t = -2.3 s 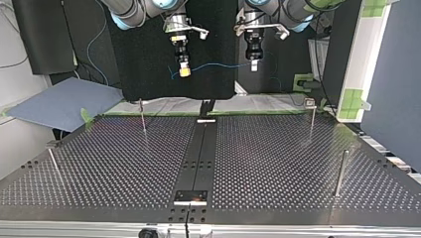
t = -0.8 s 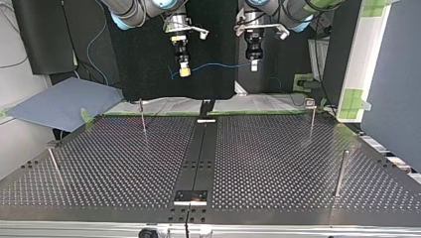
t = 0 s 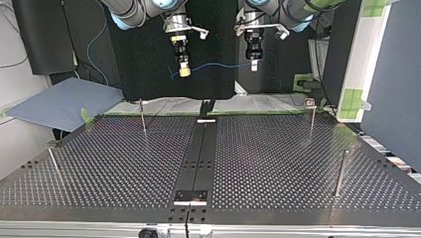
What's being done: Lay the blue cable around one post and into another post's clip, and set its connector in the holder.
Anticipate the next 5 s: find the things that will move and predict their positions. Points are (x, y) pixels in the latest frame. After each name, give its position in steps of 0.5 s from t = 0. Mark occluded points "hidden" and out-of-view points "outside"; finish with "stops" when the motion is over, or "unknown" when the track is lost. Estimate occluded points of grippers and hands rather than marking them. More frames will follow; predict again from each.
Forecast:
blue cable: (232, 66) (232, 66) (232, 66) (232, 66) (232, 66) (232, 66) (232, 66) (237, 56) (238, 55) (240, 61) (241, 70)
robot's left gripper: (253, 69) (253, 69) (253, 69) (253, 69) (253, 69) (253, 69) (253, 69) (256, 60) (260, 60) (262, 62) (262, 71)
robot's right gripper: (185, 72) (185, 72) (185, 72) (185, 72) (185, 72) (185, 72) (185, 72) (190, 62) (190, 59) (192, 67) (191, 79)

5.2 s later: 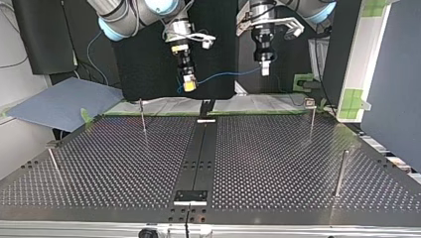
blue cable: (242, 73) (242, 80) (243, 87) (250, 89) (258, 94) (265, 101) (274, 110) (287, 123) (295, 132) (299, 140) (303, 147)
robot's left gripper: (265, 73) (267, 83) (278, 88) (294, 89) (308, 99) (325, 107) (344, 121) (374, 142) (398, 158) outside (416, 182)
robot's right gripper: (190, 85) (184, 97) (177, 98) (176, 100) (180, 102) (183, 106) (194, 112) (196, 119) (202, 122) (205, 131) (208, 137)

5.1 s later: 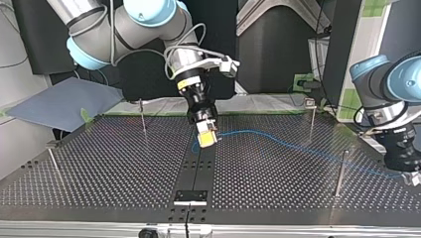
blue cable: (304, 149) (298, 151) (292, 155) (287, 159) (282, 162) (272, 162) (270, 157) (266, 153) (261, 149) (256, 142) (253, 131)
robot's left gripper: (412, 182) (400, 178) (387, 177) (378, 178) (376, 180) (361, 173) (359, 171) stops
robot's right gripper: (208, 138) (203, 142) (199, 144) (188, 150) (180, 155) (175, 151) (170, 139) (163, 126) (152, 114) (137, 99) (135, 81)

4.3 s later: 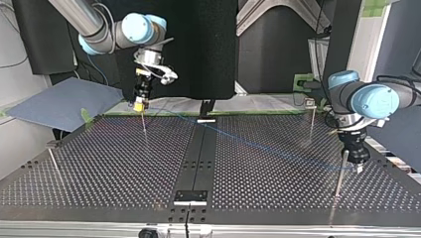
blue cable: (258, 146) (254, 135) (251, 124) (248, 119) (247, 121) (246, 123) (245, 122) (246, 118) (246, 115) (246, 113) (243, 112)
robot's right gripper: (141, 107) (136, 89) (132, 70) (125, 56) (114, 69) (110, 73) (115, 66) (120, 58) (122, 53) (118, 57) (114, 64)

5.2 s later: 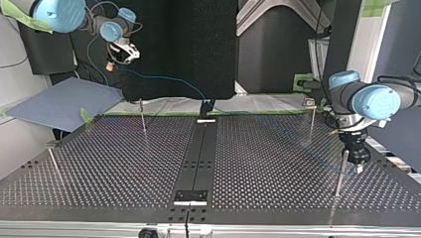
blue cable: (242, 112) (241, 114) (237, 119) stops
robot's right gripper: (112, 66) (108, 73) (99, 88) (92, 98) (103, 95) (105, 92) stops

